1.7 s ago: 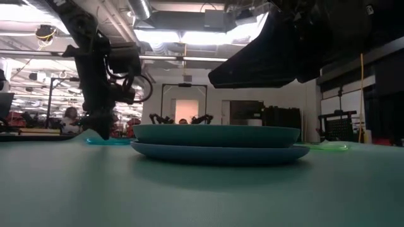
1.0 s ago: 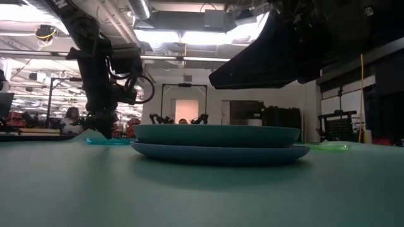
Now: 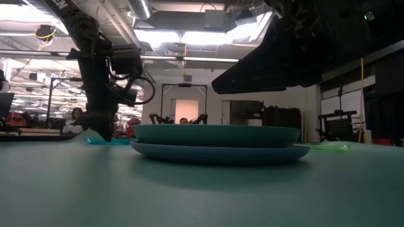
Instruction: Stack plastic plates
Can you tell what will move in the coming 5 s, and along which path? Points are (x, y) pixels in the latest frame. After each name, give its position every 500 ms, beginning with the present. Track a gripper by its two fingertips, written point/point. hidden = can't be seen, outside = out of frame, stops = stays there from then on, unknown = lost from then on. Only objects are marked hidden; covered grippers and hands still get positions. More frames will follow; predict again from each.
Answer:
translucent blue plate: (112, 141) (113, 141) (113, 141) (113, 140) (114, 139) (120, 133) (135, 118) (163, 112) (192, 106) (206, 115) hidden
robot's left gripper: (110, 136)/(109, 140) (111, 137)/(110, 141) (110, 138)/(109, 143) (111, 140)/(111, 143) (111, 146)/(111, 146) (119, 132)/(119, 132) (131, 104)/(131, 104) (156, 72)/(156, 72) (184, 81)/(184, 81) (189, 119)/(189, 119) (188, 112)/(182, 116)
robot's right gripper: (211, 77)/(215, 81) (212, 78)/(216, 82) (212, 78)/(216, 82) (212, 78)/(216, 82) (212, 78)/(216, 82) (213, 77)/(218, 80) (239, 47)/(245, 49) (287, 21)/(291, 23) (287, 24)/(291, 25) (288, 27)/(291, 28) (284, 41)/(287, 41)

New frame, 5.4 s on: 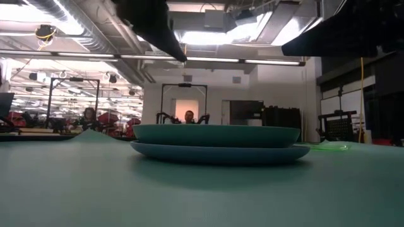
translucent blue plate: hidden hidden hidden hidden hidden hidden (188, 121) (190, 91) (194, 80) (195, 92) hidden
robot's left gripper: (184, 61)/(183, 60) (191, 80)/(193, 78) (173, 127)/(177, 126) (175, 139)/(179, 138) (175, 146)/(178, 145) (178, 144)/(178, 144) (179, 116)/(179, 116) (177, 84)/(177, 84) (185, 71)/(185, 71) (189, 85)/(189, 85) (194, 104)/(194, 104)
robot's right gripper: (284, 41)/(287, 41) (284, 42)/(288, 42) (284, 45)/(287, 45) (280, 51)/(284, 50) (280, 52)/(284, 51) (280, 51)/(284, 50) (280, 51)/(284, 50) (279, 53)/(282, 52) (276, 56)/(279, 55) stops

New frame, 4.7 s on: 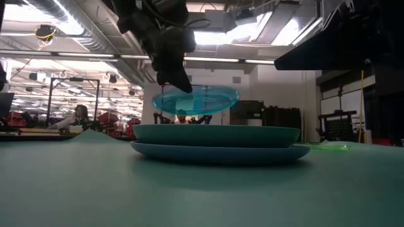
translucent green plate: (319, 147) (319, 147) (319, 147) (319, 147) (319, 147) (319, 147) (319, 147) (319, 147) (319, 147) (319, 146) (305, 146)
robot's left gripper: (189, 92)/(189, 92) (194, 111)/(194, 111) (193, 110)/(193, 109) (175, 66)/(173, 63) (149, 49)/(143, 43) (149, 41)/(143, 34) (152, 45)/(147, 38) stops
robot's right gripper: (276, 56)/(279, 56) (276, 56)/(279, 56) (262, 72)/(266, 71) (283, 44)/(286, 45) (308, 89)/(312, 86) (319, 135)/(322, 131) (305, 135)/(310, 133) (295, 145)/(301, 142) (297, 149)/(303, 145) (300, 150)/(302, 149) (293, 146)/(293, 146)

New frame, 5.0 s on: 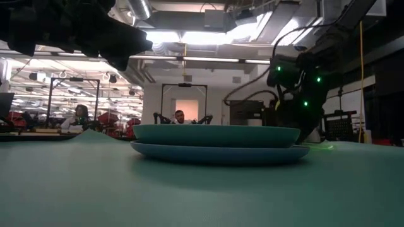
translucent green plate: (305, 146) (282, 131) (250, 107) (232, 111) (214, 116) hidden hidden hidden hidden hidden hidden
robot's left gripper: (152, 45)/(148, 39) (152, 45)/(147, 39) (152, 45)/(147, 39) (152, 45)/(147, 39) (152, 45)/(148, 39) (152, 45)/(148, 39) (151, 45)/(147, 39) (136, 53)/(134, 50) (114, 60)/(114, 60) (108, 57)/(107, 57) (107, 57)/(107, 57)
robot's right gripper: (293, 146)/(293, 146) (269, 123)/(269, 123) (248, 89)/(248, 89) (224, 82)/(224, 82) (216, 100)/(216, 100) (216, 101)/(216, 101) (234, 48)/(232, 54) (240, 45)/(238, 51) (271, 57)/(270, 59) (306, 35)/(305, 37) (325, 42)/(324, 43)

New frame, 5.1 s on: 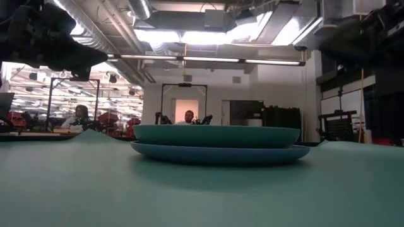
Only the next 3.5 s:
robot's left gripper: (107, 58)/(106, 58) (104, 49)/(104, 49) (104, 55)/(104, 55) stops
robot's right gripper: (325, 45)/(323, 46) (325, 52)/(323, 54) (323, 58)/(322, 60) stops

